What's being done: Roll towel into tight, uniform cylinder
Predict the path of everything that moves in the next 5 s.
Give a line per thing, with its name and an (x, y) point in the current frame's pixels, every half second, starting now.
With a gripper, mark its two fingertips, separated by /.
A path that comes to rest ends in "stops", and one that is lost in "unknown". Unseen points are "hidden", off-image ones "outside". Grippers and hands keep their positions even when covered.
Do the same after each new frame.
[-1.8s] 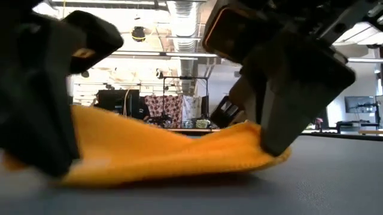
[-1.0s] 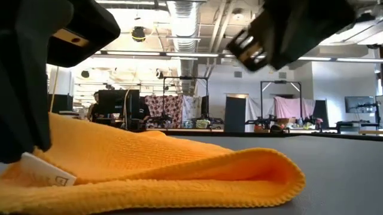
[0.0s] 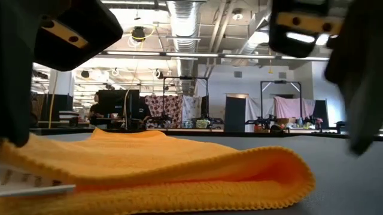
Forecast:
orange towel: (141, 173) (144, 174) (144, 174) (141, 176) (142, 176) (142, 174) (153, 176) (160, 177) (145, 170) (145, 170) (159, 176)
left gripper: (22, 143)/(6, 142) (41, 149)/(13, 155) (43, 148)/(15, 154) (44, 149)/(5, 156) (48, 141)/(0, 147) (75, 166)/(8, 187) (82, 180)/(50, 213) (60, 174)/(43, 213) (34, 168)/(17, 200) (37, 151)/(19, 176) (41, 142)/(21, 168)
right gripper: (357, 152)/(382, 155) (276, 132)/(330, 165) (254, 150)/(326, 208) (288, 177)/(315, 202) (290, 180)/(306, 192) (277, 167)/(293, 179) (289, 173)/(308, 185) (280, 162)/(299, 173) (258, 156)/(271, 168) (270, 153)/(282, 163) (279, 156)/(302, 135)

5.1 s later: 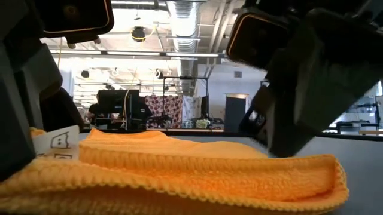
orange towel: (162, 177) (167, 178) (168, 179) (165, 170) (160, 155) (151, 157) (141, 169) (142, 174) (144, 179) (140, 178) (138, 177)
left gripper: (42, 140)/(21, 167) (41, 134)/(19, 161) (41, 132)/(20, 159) (42, 129)/(21, 156) (42, 124)/(21, 152) (55, 110)/(30, 126) (84, 101)/(56, 103) (142, 143)/(124, 153) (200, 185)/(193, 204) (199, 186)/(190, 205) (196, 187)/(187, 206)
right gripper: (280, 156)/(306, 128) (358, 98)/(370, 106) (329, 128)/(379, 155) (297, 126)/(355, 153) (281, 86)/(317, 106) (280, 106)/(301, 119) (287, 154)/(300, 163) (287, 155)/(300, 164) (287, 155)/(300, 165) (287, 152)/(303, 158) (297, 114)/(312, 121)

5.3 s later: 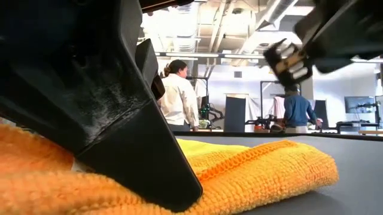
orange towel: (138, 177) (138, 177) (138, 179) (137, 179) (134, 179) (129, 174) (139, 172) (155, 173) (163, 176) (162, 177) (152, 173)
left gripper: (193, 188)/(184, 207) (194, 188)/(186, 207) (194, 189)/(186, 208) (195, 189)/(186, 208) (197, 186)/(188, 206) (200, 98)/(151, 115) (176, 84)/(115, 103) (135, 153)/(99, 176) (120, 181)/(93, 205) (122, 182)/(98, 205) (136, 170)/(116, 185)
right gripper: (311, 60)/(324, 70) (354, 103)/(382, 99) (293, 160)/(371, 191) (288, 162)/(354, 195) (286, 162)/(326, 189) (289, 161)/(306, 180) (288, 153)/(306, 167) (282, 139)/(296, 147) (290, 142)/(307, 149) (284, 150)/(296, 158) (288, 151)/(300, 159)

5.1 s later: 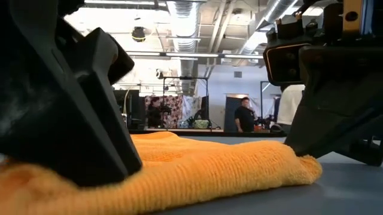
orange towel: (150, 172) (144, 165) (146, 168) (151, 170) (153, 170) (156, 168) (161, 166) (161, 166) (161, 166) (157, 167) (149, 164)
left gripper: (139, 167)/(120, 181) (124, 71)/(107, 83) (105, 112)/(83, 123) (102, 150)/(87, 158) (92, 155)/(74, 165) (96, 153)/(79, 162) (101, 154)/(86, 163) (103, 155)/(87, 163) (104, 156)/(89, 164) (104, 153)/(89, 162) (100, 146)/(85, 156)
right gripper: (288, 152)/(301, 159) (289, 152)/(301, 159) (290, 153)/(303, 160) (292, 153)/(305, 160) (294, 155)/(310, 163) (299, 156)/(317, 166) (305, 151)/(321, 166) (306, 143)/(327, 164) (306, 136)/(333, 162) (291, 142)/(318, 167) (279, 153)/(291, 170)

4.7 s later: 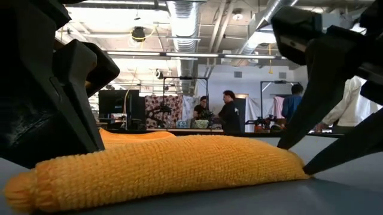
orange towel: (154, 167) (152, 161) (175, 156) (184, 166) (188, 169) (193, 169) (194, 168) (193, 168) (187, 172) (178, 170) (165, 165)
left gripper: (103, 152)/(89, 160) (103, 138)/(89, 147) (124, 117)/(111, 125) (139, 149)/(126, 159) (144, 165)/(131, 172) (145, 168)/(132, 174) (145, 168)/(132, 175) (145, 169)/(132, 176) (142, 169)/(129, 176) (128, 156)/(112, 164) (129, 137)/(114, 146)
right gripper: (281, 148)/(306, 171) (286, 156)/(296, 170) (320, 161)/(337, 174) (320, 160)/(339, 173) (321, 160)/(342, 174) (342, 130)/(353, 136) (363, 145)/(380, 153) (323, 132)/(367, 153) (317, 152)/(356, 182) (329, 149)/(356, 169) (325, 143)/(342, 154)

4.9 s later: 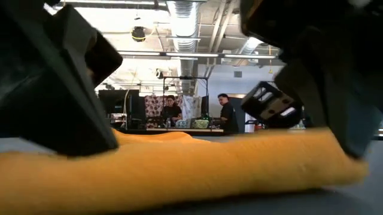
orange towel: (171, 169) (144, 147) (144, 146) (144, 152) (144, 157) (144, 158) (144, 158) (144, 158) (143, 159) (141, 160) (132, 158)
left gripper: (116, 145)/(99, 154) (183, 106)/(174, 115) (218, 94)/(209, 103) (219, 131)/(209, 138) (218, 155)/(208, 162) (214, 159)/(205, 166) (214, 160)/(204, 168) (214, 160)/(204, 169) (213, 161)/(203, 169) (212, 161)/(203, 169) (206, 144)/(197, 152)
right gripper: (338, 146)/(357, 158) (271, 128)/(282, 138) (265, 141)/(278, 150) (263, 142)/(276, 150) (262, 132)/(276, 134) (277, 103)/(309, 101) (291, 107)/(334, 130) (279, 124)/(314, 157) (274, 131)/(306, 164) (267, 146)/(294, 173) (263, 158)/(283, 180)

